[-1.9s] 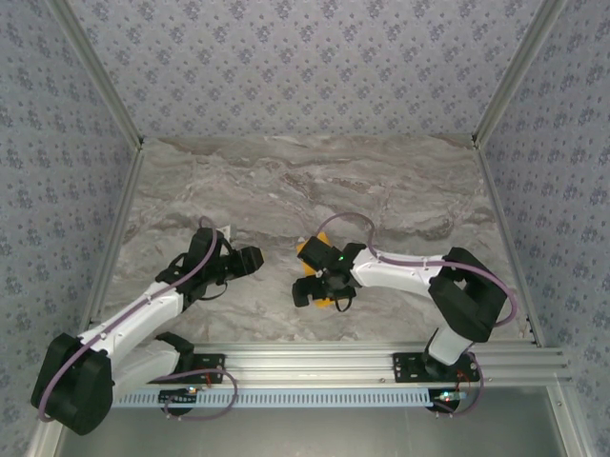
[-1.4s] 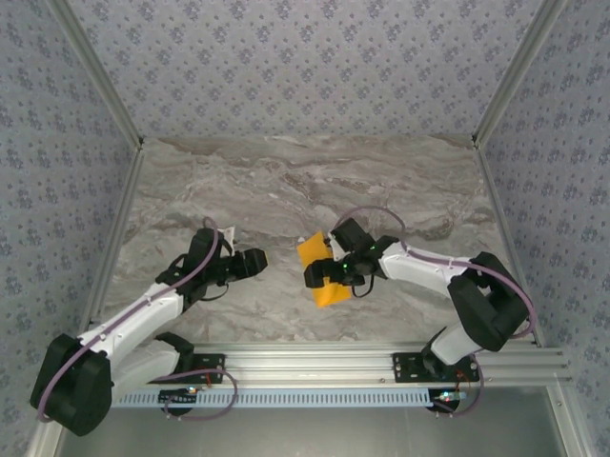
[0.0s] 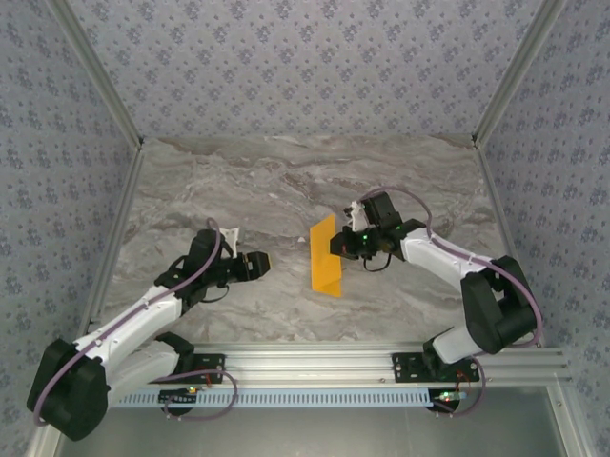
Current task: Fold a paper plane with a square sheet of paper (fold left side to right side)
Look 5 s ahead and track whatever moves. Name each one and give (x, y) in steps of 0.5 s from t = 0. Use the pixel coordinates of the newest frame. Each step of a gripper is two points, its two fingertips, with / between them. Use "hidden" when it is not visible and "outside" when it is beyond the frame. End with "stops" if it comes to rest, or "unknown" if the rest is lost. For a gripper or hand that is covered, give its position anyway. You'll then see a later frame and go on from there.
robot's left gripper: (255, 263)/(269, 261) (268, 270)/(283, 273) (296, 280)/(314, 294) (321, 281)/(341, 299) (322, 281)/(340, 298) (324, 286)/(333, 294) (328, 289)/(330, 291) (329, 289)/(329, 289) (323, 288)/(323, 288) (311, 281)/(311, 281) (305, 273)/(305, 273)
robot's right gripper: (328, 251)/(328, 251) (325, 259)/(331, 262) (321, 249)/(327, 252) (321, 249)/(327, 252) (321, 249)/(327, 252) (321, 251)/(327, 254) (321, 251)/(327, 254) (320, 251)/(327, 254) (317, 241)/(333, 248) (332, 255)/(344, 260) (334, 285)/(334, 285)

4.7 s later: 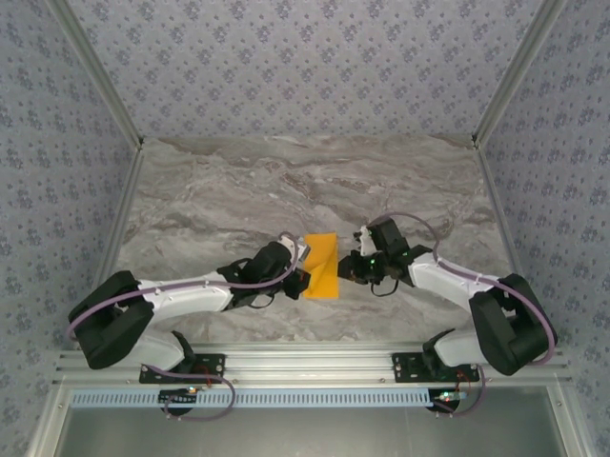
robot's right gripper: (336, 274)/(338, 275) (334, 290)/(334, 290) (333, 293)/(333, 293) (333, 293)/(334, 293) (333, 293)/(334, 293) (333, 293)/(334, 293) (333, 293)/(334, 293) (333, 293)/(334, 293) (326, 274)/(326, 274) (312, 266)/(312, 266) (312, 271)/(312, 271)

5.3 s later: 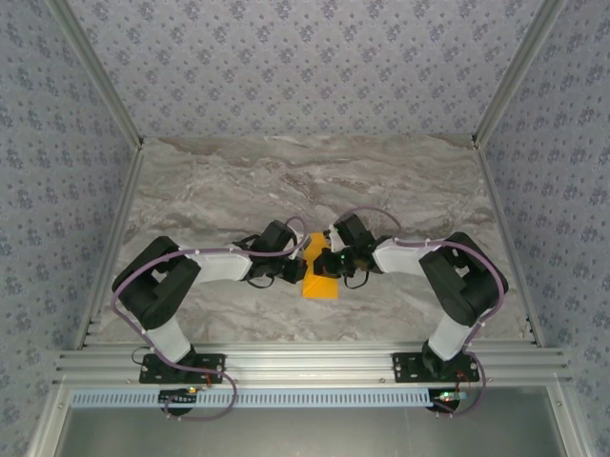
robot's left gripper: (304, 271)/(304, 271) (304, 271)/(304, 271) (304, 271)/(304, 271) (298, 263)/(303, 266) (299, 281)/(304, 282) (309, 291)/(313, 291) stops
robot's right gripper: (313, 272)/(313, 272) (315, 274)/(315, 274) (315, 275)/(315, 275) (315, 275)/(315, 275) (315, 275)/(315, 275) (315, 275)/(315, 275) (315, 275)/(315, 275) (319, 274)/(319, 274) (318, 284)/(318, 284) stops

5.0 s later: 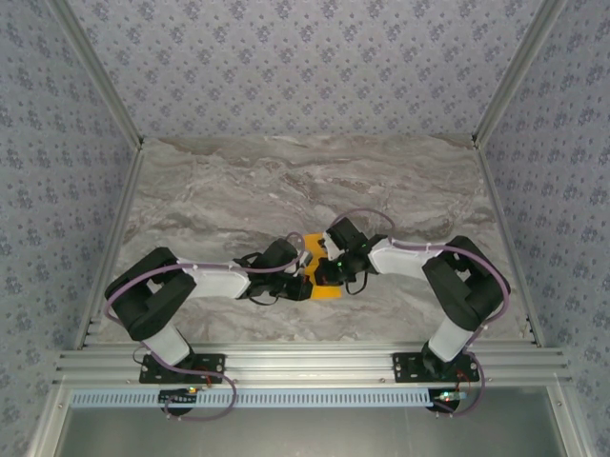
robot's right gripper: (317, 283)/(317, 283) (319, 282)/(319, 282) (324, 275)/(324, 275) (332, 267)/(332, 267) (343, 258)/(343, 258) (332, 262)/(332, 262) (326, 270)/(326, 270) stops

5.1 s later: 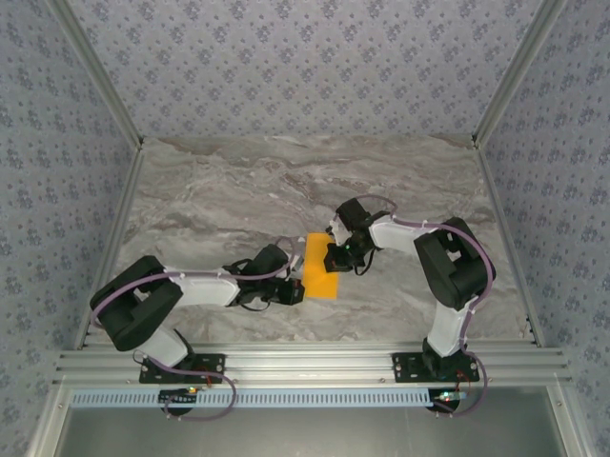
orange sheet of paper: (321, 266) (321, 266) (321, 266) (321, 266) (321, 265) (320, 265) (320, 264) (321, 226) (319, 207) (312, 216) (306, 225)
robot's left gripper: (302, 295)/(302, 295) (289, 296)/(289, 296) (284, 284)/(297, 285) (299, 266)/(313, 266) (308, 264)/(311, 265) (304, 264)/(305, 264) (295, 261)/(302, 262) (270, 236)/(287, 233) (297, 227)/(303, 228) (301, 223)/(302, 224) (298, 236)/(298, 236)
robot's right gripper: (328, 272)/(328, 272) (328, 270)/(328, 270) (333, 261)/(347, 262) (330, 267)/(344, 269) (331, 266)/(346, 268) (321, 265)/(338, 269) (320, 268)/(321, 268) (331, 229)/(331, 229) (312, 219)/(312, 219) (309, 219)/(309, 219) (333, 222)/(347, 220)

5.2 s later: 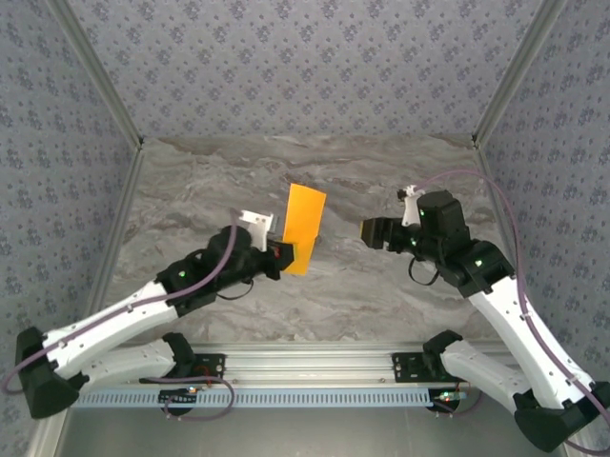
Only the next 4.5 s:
orange sheet of paper: (303, 228) (305, 241) (306, 253) (308, 265) stops
robot's left gripper: (294, 247)/(294, 247) (278, 261)/(278, 261) (301, 273)/(302, 273) (313, 271)/(330, 281) (292, 256)/(316, 259) (266, 267)/(285, 259) (273, 270)/(291, 262) (283, 272)/(300, 264) stops
robot's right gripper: (364, 226)/(389, 226) (410, 238)/(445, 241) (416, 244)/(453, 248) (411, 248)/(450, 252) (366, 255)/(387, 258) (321, 243)/(324, 243) stops

